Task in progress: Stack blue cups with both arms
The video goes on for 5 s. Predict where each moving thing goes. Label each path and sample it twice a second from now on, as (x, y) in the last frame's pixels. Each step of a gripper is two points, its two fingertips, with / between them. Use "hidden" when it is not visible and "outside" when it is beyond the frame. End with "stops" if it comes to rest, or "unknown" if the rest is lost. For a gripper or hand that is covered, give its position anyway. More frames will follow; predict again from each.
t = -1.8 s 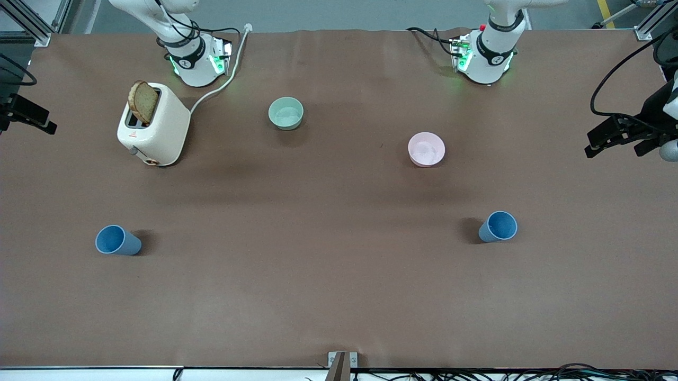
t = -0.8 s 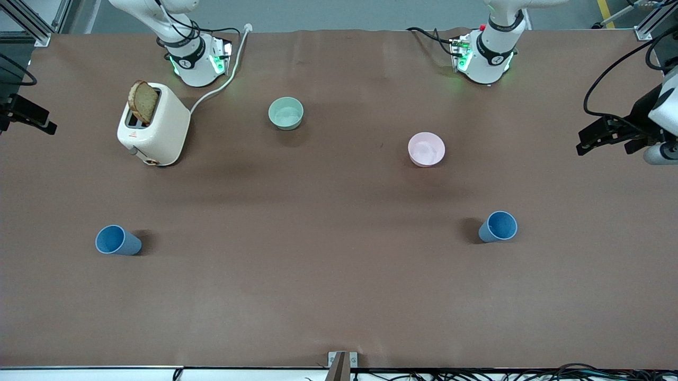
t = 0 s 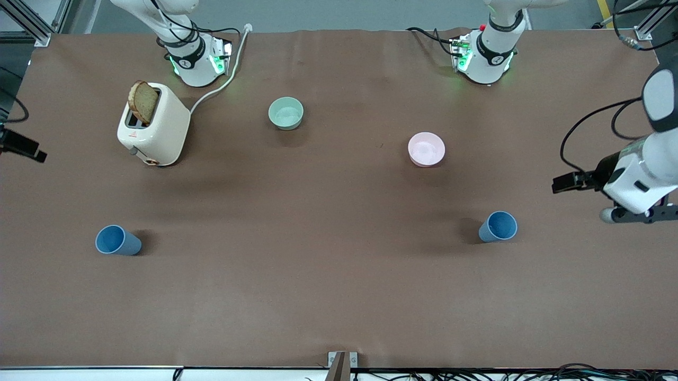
blue cup: (118, 240) (118, 240) (118, 240) (118, 240) (118, 240) (111, 238) (86, 220) (70, 172) (68, 133) (62, 128) (78, 129)
blue cup: (498, 226) (498, 226) (498, 226) (498, 226) (499, 231) (439, 220) hidden hidden (335, 197) stops
robot's left gripper: (555, 190)/(593, 188) (527, 213)/(560, 211) (506, 225)/(535, 224) (504, 226)/(521, 225) (509, 227)/(511, 227) (464, 227)/(465, 228) (367, 201)/(368, 202) (344, 194)/(345, 195) (340, 194)/(352, 206) (387, 198)/(418, 218) (507, 230)/(545, 238)
robot's right gripper: (2, 154)/(43, 159) (34, 201)/(69, 204) (64, 227)/(95, 230) (81, 236)/(110, 239) (96, 241)/(111, 242) (102, 240)/(104, 240) (67, 223)/(69, 223) (57, 173)/(59, 173) (47, 119)/(49, 120) (35, 119)/(37, 119) (54, 127)/(56, 127)

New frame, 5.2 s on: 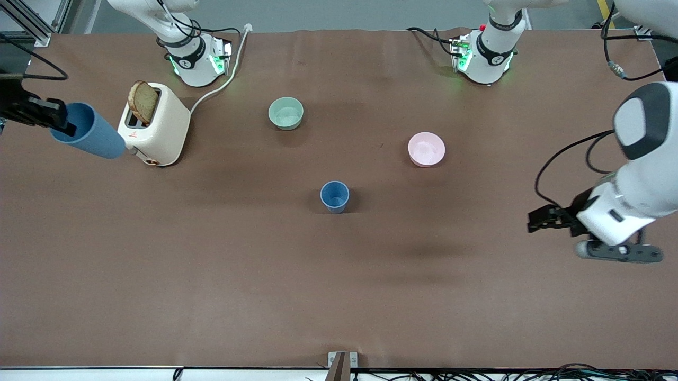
blue cup: (88, 131) (197, 156) (291, 176) (315, 178) (328, 181) (333, 187) (335, 192) stops
robot's left gripper: (532, 228)/(571, 232) (601, 210)/(643, 204) (601, 185)/(645, 181) (594, 182)/(637, 178) (593, 180)/(636, 177) (591, 177)/(634, 173) (591, 175)/(634, 172) (590, 175)/(633, 172) (587, 175)/(630, 172) (591, 171)/(635, 168) (592, 163)/(636, 160)
robot's right gripper: (72, 131)/(74, 132) (194, 166)/(196, 166) (279, 174)/(281, 175) (303, 177)/(305, 177) (316, 180)/(318, 181) (319, 183)/(321, 183) (299, 187)/(321, 192) (172, 182)/(204, 194) (74, 167)/(110, 178) outside/(40, 135) (11, 102)/(59, 107)

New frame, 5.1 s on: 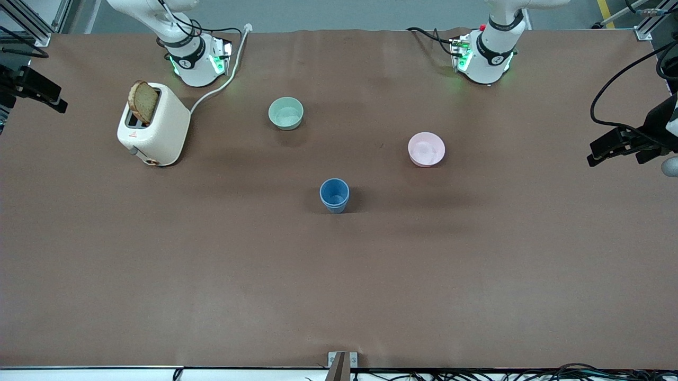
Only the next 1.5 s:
robot's right gripper: (16, 103)/(63, 108) (4, 113)/(53, 116) (6, 119)/(56, 119) (2, 120)/(52, 120)

